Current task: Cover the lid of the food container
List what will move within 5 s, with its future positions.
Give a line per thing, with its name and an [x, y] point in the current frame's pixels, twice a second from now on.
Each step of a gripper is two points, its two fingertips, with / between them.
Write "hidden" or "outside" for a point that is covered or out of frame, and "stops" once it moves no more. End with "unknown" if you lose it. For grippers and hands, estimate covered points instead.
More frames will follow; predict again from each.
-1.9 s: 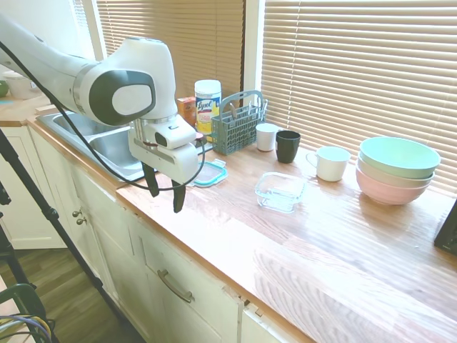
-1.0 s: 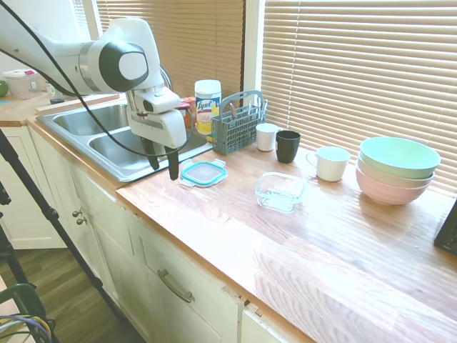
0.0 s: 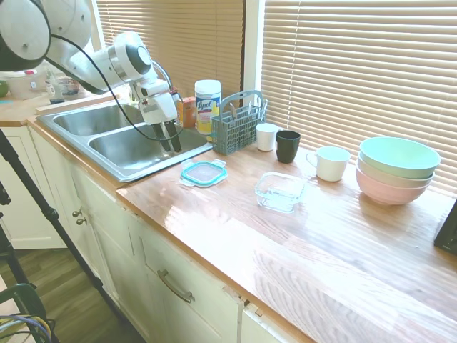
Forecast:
gripper: [178, 148]/[169, 148] [188, 153]/[179, 152] [193, 157]/[183, 157] [195, 162]/[185, 162] [199, 162]/[188, 163] [201, 163]/[189, 164] [198, 165]/[189, 166] [195, 168]/[191, 169] [193, 168]/[193, 168] [192, 159]/[192, 159] [190, 148]/[190, 148]

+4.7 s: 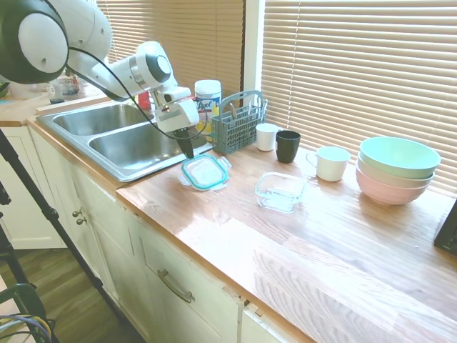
clear lid with teal rim: [204, 172] [201, 165] [198, 159] [205, 156] [219, 154] [230, 154] [240, 155] [247, 161] [253, 164] [261, 169] [273, 172]
gripper: [190, 155]/[190, 155] [189, 143]/[189, 143] [191, 136]/[191, 136] [200, 130]/[200, 130] [219, 130]/[219, 130] [236, 128]/[236, 128] [238, 131]/[238, 131] [247, 134]/[247, 134] [258, 138]/[258, 138] [270, 143]/[270, 143] [291, 149]/[291, 149]

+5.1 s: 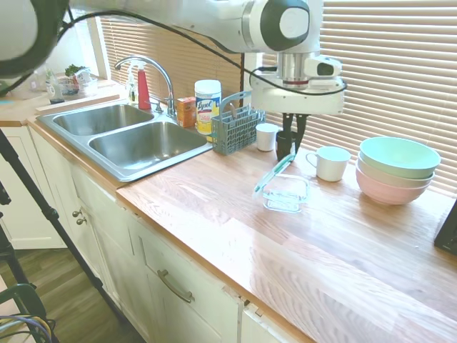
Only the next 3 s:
clear lid with teal rim: [275, 173] [280, 175] [285, 178] stops
gripper: [294, 150]/[294, 150] [310, 166]/[310, 166] [312, 173]/[312, 173] [312, 174]/[312, 174] [310, 176]/[310, 176] [316, 178]/[310, 178] [325, 160]/[305, 161]

